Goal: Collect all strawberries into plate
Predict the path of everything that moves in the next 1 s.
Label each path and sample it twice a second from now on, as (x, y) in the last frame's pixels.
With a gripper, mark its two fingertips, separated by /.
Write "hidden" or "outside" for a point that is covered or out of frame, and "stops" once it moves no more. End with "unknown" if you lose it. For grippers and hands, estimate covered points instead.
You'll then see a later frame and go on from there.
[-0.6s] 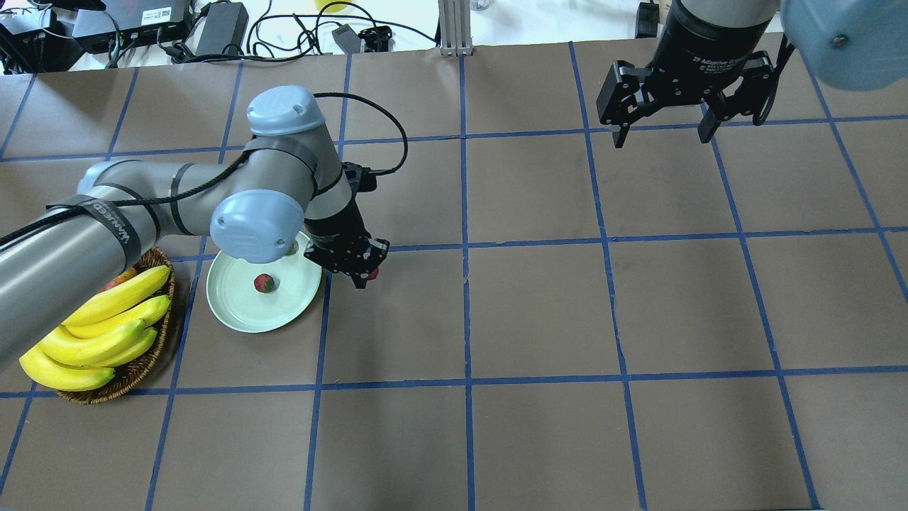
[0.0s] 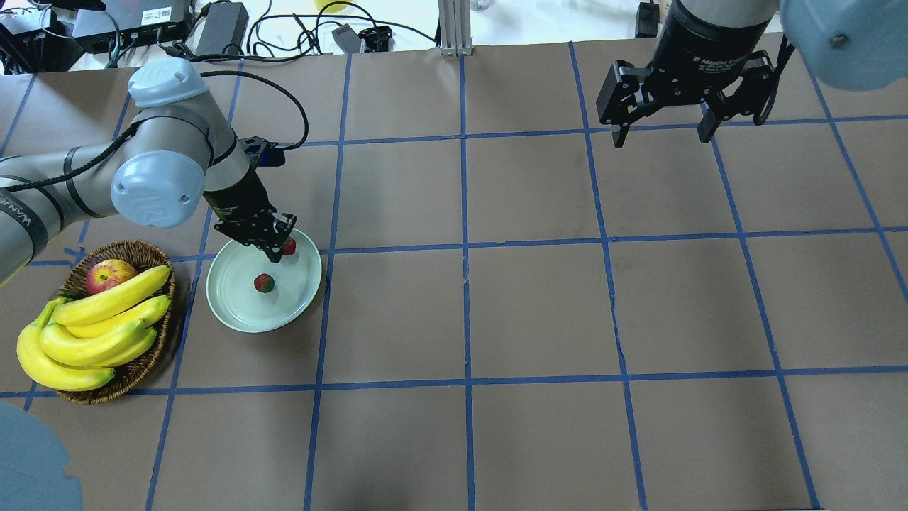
red strawberry: (277, 251) (263, 266) (244, 273)
robot's left gripper: (278, 259)/(279, 259) (242, 253)/(273, 255) (190, 187)/(249, 188)

